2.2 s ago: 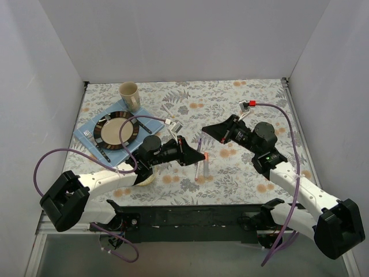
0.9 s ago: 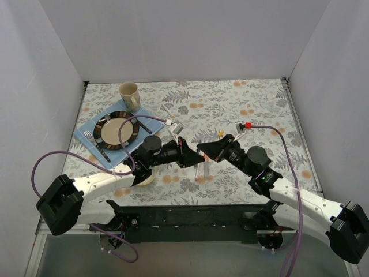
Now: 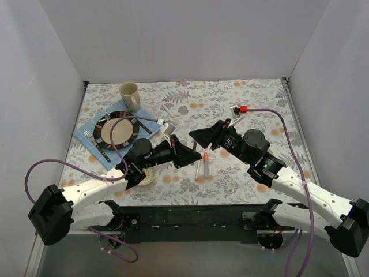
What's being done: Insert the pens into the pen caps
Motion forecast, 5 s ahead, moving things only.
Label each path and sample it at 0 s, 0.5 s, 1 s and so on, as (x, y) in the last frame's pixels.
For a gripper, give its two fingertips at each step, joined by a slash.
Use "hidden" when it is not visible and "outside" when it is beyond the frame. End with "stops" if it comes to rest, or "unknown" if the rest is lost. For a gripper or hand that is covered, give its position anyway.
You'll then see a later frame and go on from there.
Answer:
purple pen cap: (195, 144) (195, 146) (194, 148) hidden hidden hidden (197, 151) (194, 151) stops
white pen with yellow tip: (168, 111) (168, 111) (168, 111) (168, 111) (168, 111) (168, 111) hidden (168, 111) (168, 111) (173, 123) (179, 132)
robot's left gripper: (201, 155)/(201, 156) (200, 156)/(201, 157) (199, 157)/(200, 157) (198, 159)/(199, 160) (186, 157)/(188, 157) (191, 164)/(195, 163) (180, 144)/(192, 142) (166, 105)/(176, 100) (162, 111)/(168, 108) (168, 117)/(170, 116) (175, 135)/(177, 135)
robot's right gripper: (190, 132)/(197, 130) (190, 136)/(190, 135) (191, 137)/(191, 137) (192, 139)/(192, 139) (205, 136)/(217, 135) (208, 145)/(222, 144) (208, 146)/(222, 144) (206, 151)/(219, 148) (206, 152)/(219, 148) (202, 155)/(215, 150) (212, 138)/(224, 139)

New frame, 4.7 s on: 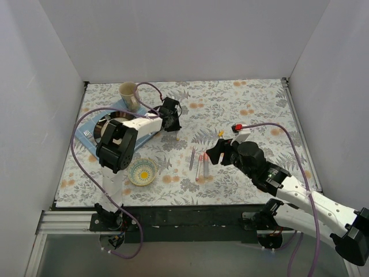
white pen with yellow tip: (176, 130) (182, 134) (191, 141) (191, 140) (192, 141) (189, 135) (177, 130) (170, 129) stops
robot's left gripper: (175, 129)/(177, 128) (182, 132)/(184, 132) (193, 136)/(195, 137) (194, 135)/(196, 135) (192, 141)/(197, 143) (194, 144)/(195, 145) (178, 137)/(180, 138) (170, 138)/(172, 139) stops
robot's right gripper: (207, 150)/(220, 148) (199, 132)/(210, 134) (192, 128)/(198, 131) (195, 129)/(195, 129) (195, 127)/(195, 127) (192, 130)/(195, 131) (211, 123)/(220, 120) (218, 134)/(223, 126) (220, 139)/(223, 131) (220, 136)/(222, 130) (220, 134)/(221, 132)

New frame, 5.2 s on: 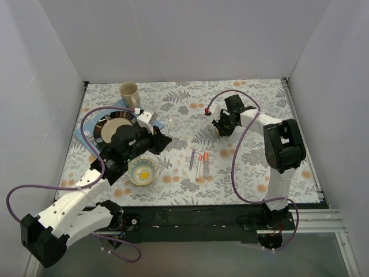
white pen with yellow tip: (168, 129) (166, 128) (166, 128) (166, 128) (167, 129) (174, 139) (184, 152) (184, 152) (184, 152) (183, 153) (181, 156)
yellow pen cap: (218, 133) (219, 132) (219, 133) hidden hidden hidden (195, 132) (193, 138) (192, 140) (189, 143) (187, 147)
robot's left gripper: (169, 137)/(171, 138) (167, 136)/(170, 137) (167, 136)/(169, 137) (168, 136)/(170, 137) (168, 136)/(170, 137) (175, 144)/(177, 146) (182, 161)/(184, 162) (183, 161)/(184, 162) (182, 160)/(183, 162) (182, 160)/(183, 162) (179, 162)/(180, 163)
robot's right gripper: (220, 135)/(221, 134) (217, 148)/(218, 147) (215, 133)/(222, 131) (216, 133)/(222, 132) (218, 131)/(220, 130) (208, 119)/(208, 119) (195, 127)/(195, 127) (193, 135)/(193, 135) (193, 136)/(193, 136) (189, 140)/(189, 139) (187, 144)/(187, 144)

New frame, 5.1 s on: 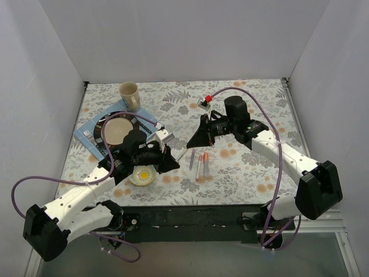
white pen with yellow tip: (180, 156) (181, 159) (180, 153) (181, 137) (182, 137) (182, 139) (182, 140) (183, 142) (184, 145) (186, 145) (185, 148)
yellow pen cap: (187, 148) (185, 152) (184, 145) (184, 128) (184, 129) hidden hidden (184, 134) (186, 137) stops
robot's left gripper: (178, 162)/(180, 164) (177, 166)/(179, 168) (178, 164)/(179, 165) (183, 144)/(184, 146) (186, 147)/(187, 149) (186, 148)/(187, 151) (186, 148)/(187, 151) (187, 149)/(188, 152) (189, 153)/(190, 156) stops
robot's right gripper: (187, 146)/(187, 146) (183, 150)/(183, 150) (182, 147)/(183, 147) (177, 145)/(182, 140) (181, 134)/(187, 123) (176, 129)/(181, 118) (175, 130)/(178, 120) (177, 127)/(177, 127) (178, 132)/(178, 131) stops

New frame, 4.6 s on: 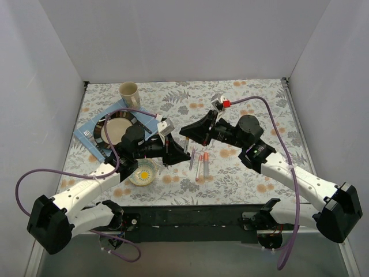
white pen with yellow tip: (186, 145) (185, 148) (184, 149) (184, 149) (182, 150) (181, 148) (175, 134) (178, 151) (181, 161) (183, 167) (183, 167)
yellow pen cap: (187, 137) (186, 140) (186, 141) (186, 141) (185, 142) (184, 138) (177, 124) (180, 141) hidden hidden (182, 156)
robot's left gripper: (190, 153)/(190, 155) (189, 155)/(189, 157) (187, 156)/(187, 158) (187, 157)/(187, 159) (185, 157)/(186, 159) (184, 155)/(184, 157) (178, 140)/(179, 142) (179, 160)/(181, 160) (179, 173)/(182, 172) (173, 152)/(191, 152) (162, 131)/(179, 138)
robot's right gripper: (180, 132)/(180, 131) (179, 134)/(179, 134) (177, 136)/(177, 136) (178, 137)/(179, 137) (178, 138)/(178, 138) (175, 138)/(176, 137) (190, 149)/(197, 139) (198, 153)/(209, 144) (199, 155)/(210, 146) (201, 158)/(213, 148) (214, 150)/(230, 145)

